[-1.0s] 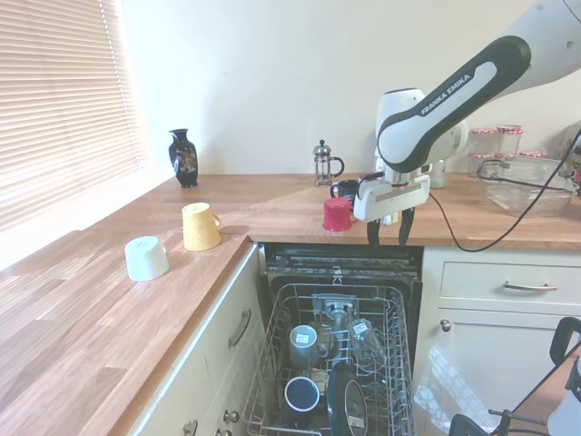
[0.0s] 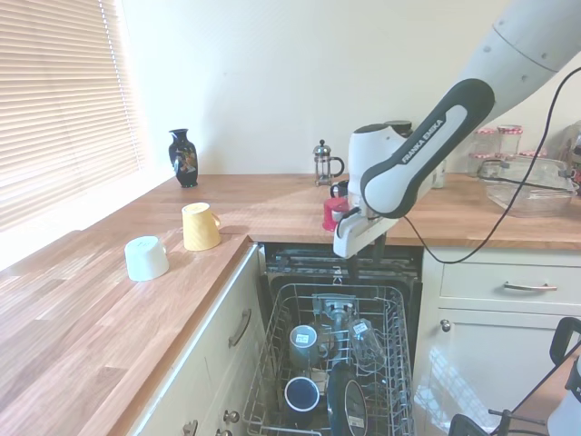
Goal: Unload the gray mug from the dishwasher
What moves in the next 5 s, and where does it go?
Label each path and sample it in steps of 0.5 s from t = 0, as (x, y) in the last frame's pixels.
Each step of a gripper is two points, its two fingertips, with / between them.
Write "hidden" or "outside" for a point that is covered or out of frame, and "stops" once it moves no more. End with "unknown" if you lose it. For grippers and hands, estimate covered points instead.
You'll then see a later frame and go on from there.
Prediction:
robot gripper: (354, 280)/(377, 263) (338, 307)/(356, 285) (323, 333)/(335, 307) (318, 349)/(329, 320) (317, 361)/(326, 332) (313, 365)/(322, 336) (310, 369)/(319, 341) (311, 368)/(319, 343) (311, 366)/(317, 346) (312, 363)/(318, 343) (312, 359)/(318, 340)

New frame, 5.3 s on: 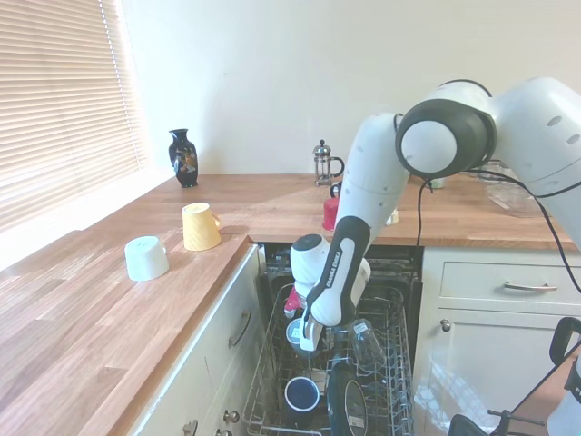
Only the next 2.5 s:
gray mug: (303, 339) (311, 299) (327, 243) (341, 226) (354, 221) (367, 215)
robot gripper: (312, 357)/(319, 338) (325, 316)/(332, 298) (340, 256)/(348, 243) (353, 238)/(361, 226) (365, 232)/(374, 220) (378, 226)/(387, 215)

